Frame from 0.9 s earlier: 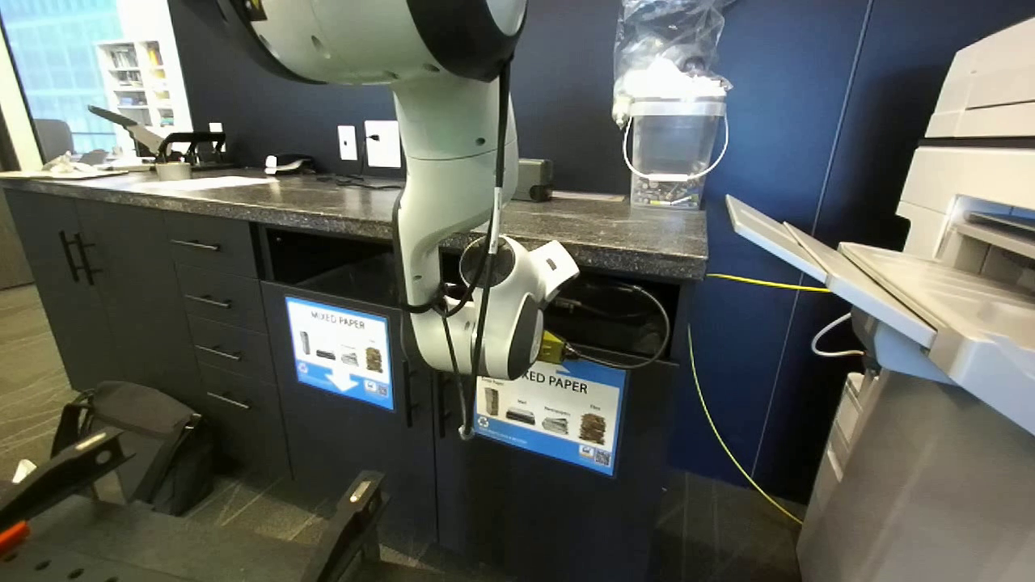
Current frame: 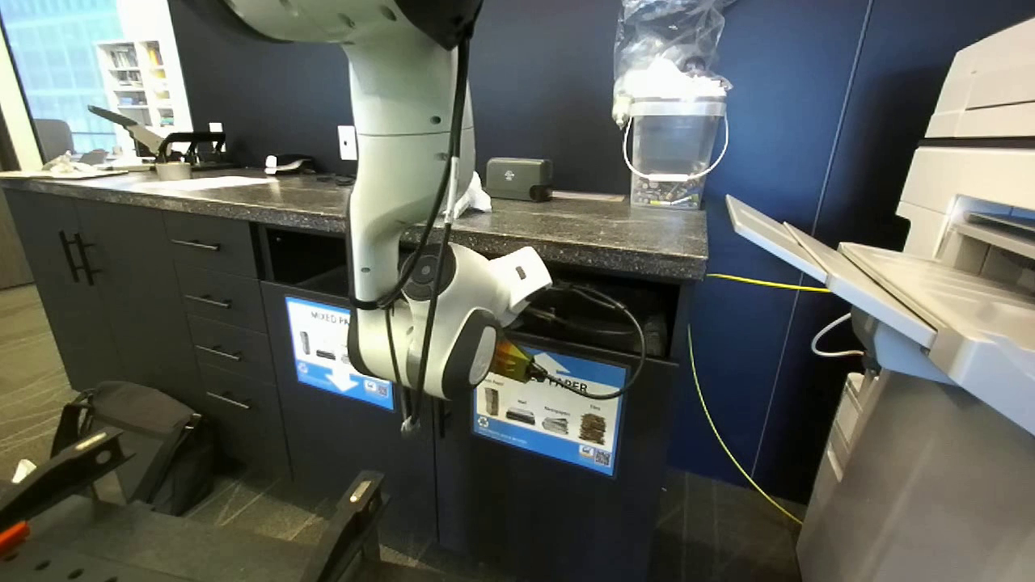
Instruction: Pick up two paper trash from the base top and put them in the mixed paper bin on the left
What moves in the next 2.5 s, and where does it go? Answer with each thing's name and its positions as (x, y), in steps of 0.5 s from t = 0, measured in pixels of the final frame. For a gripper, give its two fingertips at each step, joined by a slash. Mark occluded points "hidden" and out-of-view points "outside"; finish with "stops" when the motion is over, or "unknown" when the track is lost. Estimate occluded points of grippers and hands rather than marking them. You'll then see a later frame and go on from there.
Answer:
gripper: (554, 321)/(511, 310) (535, 319)/(491, 308) (515, 312)/(465, 303) (477, 327)/(417, 318) (455, 336)/(389, 326) (445, 318)/(378, 315)

